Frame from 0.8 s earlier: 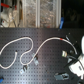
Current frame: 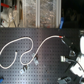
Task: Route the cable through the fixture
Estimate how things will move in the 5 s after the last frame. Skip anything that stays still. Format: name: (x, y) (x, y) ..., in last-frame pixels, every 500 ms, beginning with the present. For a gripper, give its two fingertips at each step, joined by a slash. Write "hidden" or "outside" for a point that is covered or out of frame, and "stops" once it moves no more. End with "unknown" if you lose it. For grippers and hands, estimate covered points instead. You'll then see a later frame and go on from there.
robot gripper: (76, 55)/(75, 56) (74, 54)/(73, 56) (73, 55)/(72, 57) (73, 56)/(73, 57) (73, 56)/(73, 57) (71, 57)/(70, 58) (70, 57)/(70, 58) (69, 56)/(69, 58) (69, 56)/(68, 57) (68, 56)/(68, 58) (69, 56)/(69, 58)

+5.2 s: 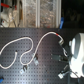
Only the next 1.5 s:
robot gripper: (69, 56)/(69, 58) (69, 56)/(69, 58) (67, 57)/(67, 58) (65, 57)/(65, 58)

